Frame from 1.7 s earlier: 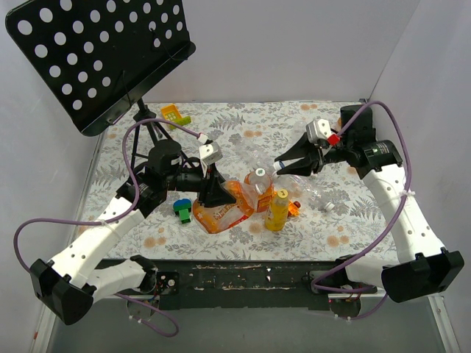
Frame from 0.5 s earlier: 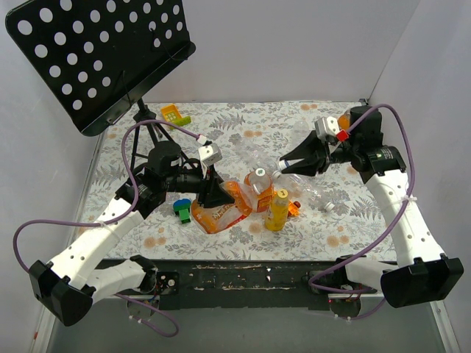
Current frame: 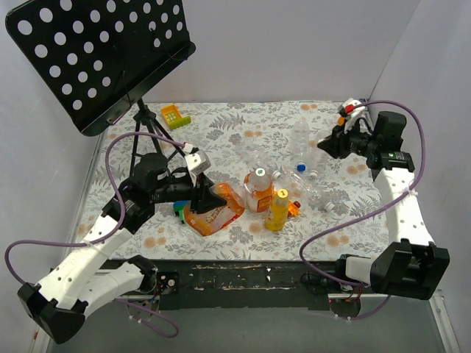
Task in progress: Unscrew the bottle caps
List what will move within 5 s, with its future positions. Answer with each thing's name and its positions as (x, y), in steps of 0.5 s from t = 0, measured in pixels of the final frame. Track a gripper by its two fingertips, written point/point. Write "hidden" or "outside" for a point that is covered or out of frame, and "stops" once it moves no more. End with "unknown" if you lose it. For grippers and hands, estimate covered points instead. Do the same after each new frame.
crumpled orange-labeled bottle: (216, 208) (214, 211) (211, 214) (209, 216) (209, 216) (211, 214) (213, 209) (217, 201) (225, 189) (234, 180) (240, 177)
robot's left gripper: (224, 193)/(227, 201) (217, 199)/(220, 207) (215, 199)/(219, 207) (215, 200)/(219, 208) (214, 200)/(218, 207) (215, 198)/(219, 206) (217, 193)/(221, 201) (220, 185)/(224, 193) (227, 172)/(231, 180) (240, 163)/(244, 172) (246, 162)/(251, 170)
robot's right gripper: (319, 143)/(324, 139) (349, 156)/(354, 155) (347, 149)/(353, 148) (344, 154)/(351, 152) (343, 155)/(358, 151) (342, 149)/(357, 140) (303, 160)/(312, 144) (284, 169)/(285, 150) (281, 174)/(279, 154) (278, 173)/(274, 154) (274, 171)/(270, 153)

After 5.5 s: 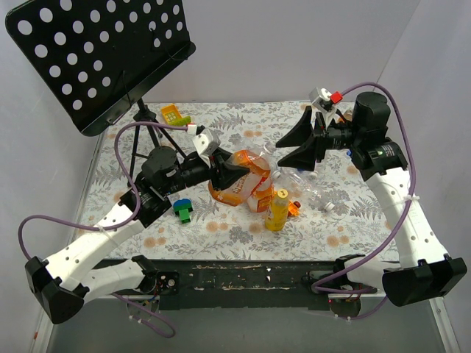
crumpled orange-labeled bottle: (241, 176) (244, 175) (248, 176) (252, 177) (264, 168) (285, 127) (314, 101) (346, 119) (366, 151) (370, 160) (369, 160)
robot's left gripper: (244, 159)/(249, 167) (248, 158)/(253, 167) (251, 159)/(256, 168) (252, 159)/(256, 167) (236, 152)/(252, 176) (193, 155)/(214, 180) (191, 167)/(213, 187) (195, 182)/(216, 200) (198, 189)/(219, 206) stops
robot's right gripper: (277, 162)/(275, 145) (272, 162)/(269, 148) (272, 157)/(268, 147) (271, 151)/(269, 148) (284, 147)/(283, 142) (315, 106)/(315, 99) (329, 89)/(335, 84) (363, 113)/(371, 110) (378, 137)/(385, 137) (376, 144)/(383, 143) (372, 145)/(387, 143)

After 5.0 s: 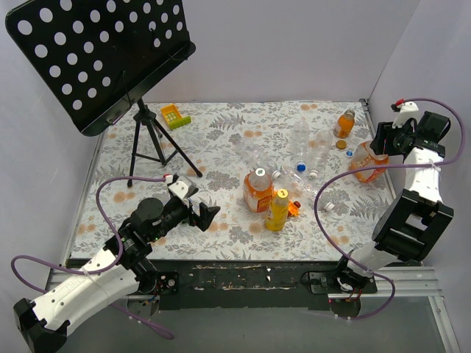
large orange-labeled bottle: (258, 191) (258, 191) (258, 191) (258, 191) (258, 191) (258, 191) (258, 191) (249, 189) (241, 187) (245, 201) (258, 216)
white bottle cap with green logo: (260, 173) (260, 173) (260, 173) (260, 173) (260, 173) hidden hidden hidden (249, 165) (256, 179) (272, 196)
robot's left gripper: (198, 189)/(220, 206) (198, 189)/(219, 206) (196, 187)/(217, 205) (197, 188)/(218, 207) (201, 190)/(221, 209) (202, 191)/(223, 210) (204, 192)/(224, 211) (204, 193)/(224, 211) (204, 190)/(222, 214) (214, 193)/(225, 224) (221, 201)/(227, 234)
robot's right gripper: (372, 145)/(387, 143) (375, 136)/(397, 132) (372, 131)/(395, 124) (344, 149)/(363, 136) (297, 169)/(303, 150) (262, 181)/(265, 160) (257, 179)/(261, 163) (256, 174)/(256, 170) (246, 169)/(245, 162) (244, 183)/(241, 177) (270, 201)/(267, 193)

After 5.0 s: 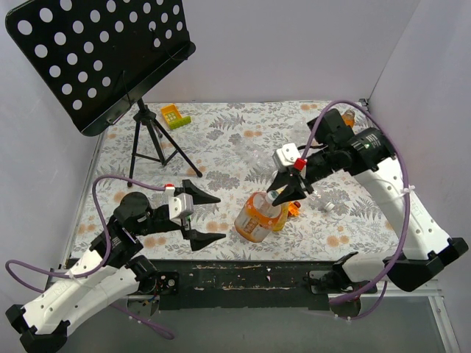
large orange-labeled bottle: (258, 216) (258, 210) (249, 227) (245, 229) (246, 227) (244, 215) (245, 203) (242, 201) (236, 196) (231, 193) (229, 195)
white bottle cap with green logo: (272, 196) (271, 188) (258, 206) (253, 207) (253, 205) (251, 191) (254, 176) (251, 176) (246, 172) (243, 168) (244, 168)
robot's left gripper: (221, 201)/(227, 234) (231, 200)/(235, 232) (240, 203)/(240, 235) (248, 214)/(243, 243) (251, 216)/(244, 244) (251, 206)/(244, 233) (253, 196)/(246, 218) (248, 193)/(246, 214) (238, 190)/(243, 210) (230, 183)/(239, 203) (228, 186)/(238, 205)
robot's right gripper: (270, 201)/(266, 193) (269, 194)/(265, 186) (257, 211)/(252, 204) (251, 213)/(246, 206) (252, 213)/(247, 205) (250, 196)/(245, 188) (252, 179)/(249, 172) (251, 179)/(248, 171) (246, 175)/(241, 152) (241, 169)/(249, 155) (237, 170)/(243, 160)

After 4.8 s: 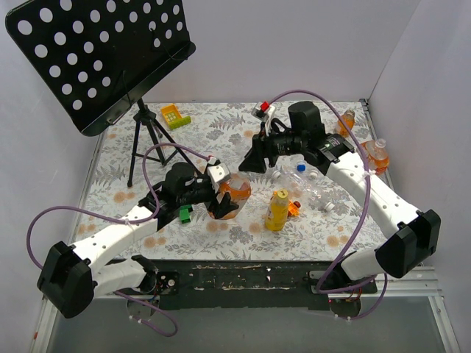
large orange-labeled bottle: (230, 195) (229, 194) (228, 195) (228, 198) (227, 201) (224, 203) (224, 203) (224, 202) (224, 201) (224, 206) (223, 206)
white bottle cap with green logo: (244, 168) hidden hidden hidden (245, 184) (242, 182) hidden hidden hidden (247, 187) (246, 186)
robot's left gripper: (228, 186)/(238, 205) (227, 185)/(238, 203) (226, 186)/(238, 204) (226, 186)/(237, 204) (228, 193)/(233, 214) (225, 195)/(232, 215) (225, 194)/(233, 213) (225, 193)/(234, 212) (224, 193)/(233, 211) (225, 197)/(232, 217) (224, 198)/(231, 218)
robot's right gripper: (238, 168)/(244, 158) (239, 171)/(244, 162) (237, 171)/(241, 163) (238, 168)/(238, 167) (247, 185)/(245, 181) (244, 183)/(240, 165) (241, 176)/(246, 166) (239, 179)/(243, 171) (241, 179)/(243, 174) (248, 191)/(244, 183) (247, 193)/(242, 178)

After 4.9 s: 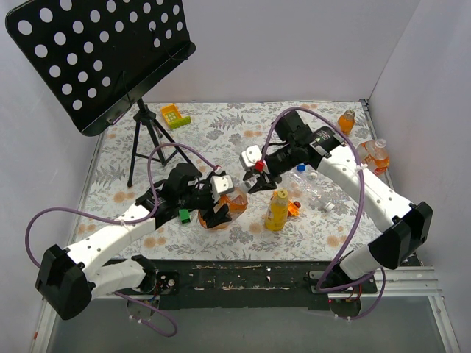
robot's right gripper: (248, 193)/(243, 181) (252, 186)/(251, 169) (244, 188)/(247, 178) (242, 181)/(243, 177) (246, 189)/(245, 186) (245, 196)/(239, 185) (249, 194)/(243, 167) (249, 185)/(251, 167) (243, 181)/(248, 172) (246, 179)/(246, 178) (247, 190)/(244, 184)

